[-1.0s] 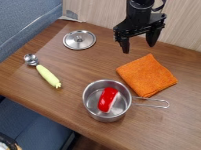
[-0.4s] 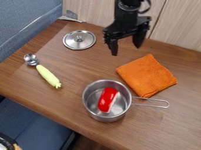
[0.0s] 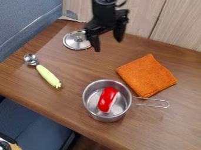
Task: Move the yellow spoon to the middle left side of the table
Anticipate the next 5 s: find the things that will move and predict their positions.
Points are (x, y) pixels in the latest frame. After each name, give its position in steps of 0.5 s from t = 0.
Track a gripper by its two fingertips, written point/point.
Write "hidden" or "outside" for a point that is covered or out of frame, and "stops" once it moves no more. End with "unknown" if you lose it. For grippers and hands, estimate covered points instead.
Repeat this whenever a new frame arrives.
yellow-handled spoon: (43, 71) (43, 71) (43, 71) (43, 71) (43, 71) (46, 70) (60, 71) (93, 68) (149, 72) (180, 80) (179, 80)
black robot gripper: (97, 51)/(119, 42) (73, 66)/(94, 57) (51, 78)/(71, 71) (40, 85)/(59, 77) (41, 83)/(57, 75) (47, 81)/(58, 75) (61, 82)/(72, 75) (93, 77)/(105, 70) (148, 80)/(162, 72) (180, 89)/(194, 80) (179, 88)/(193, 80)

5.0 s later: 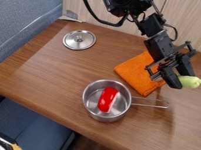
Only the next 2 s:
yellow-handled spoon: (179, 80) (161, 69) (133, 60) (125, 59) (101, 50)
folded orange cloth: (144, 73) (128, 63) (109, 59) stops
black robot gripper: (179, 88)/(193, 80) (160, 76)/(172, 68) (134, 66)/(143, 59) (127, 65)/(136, 57) (102, 57)/(111, 49)

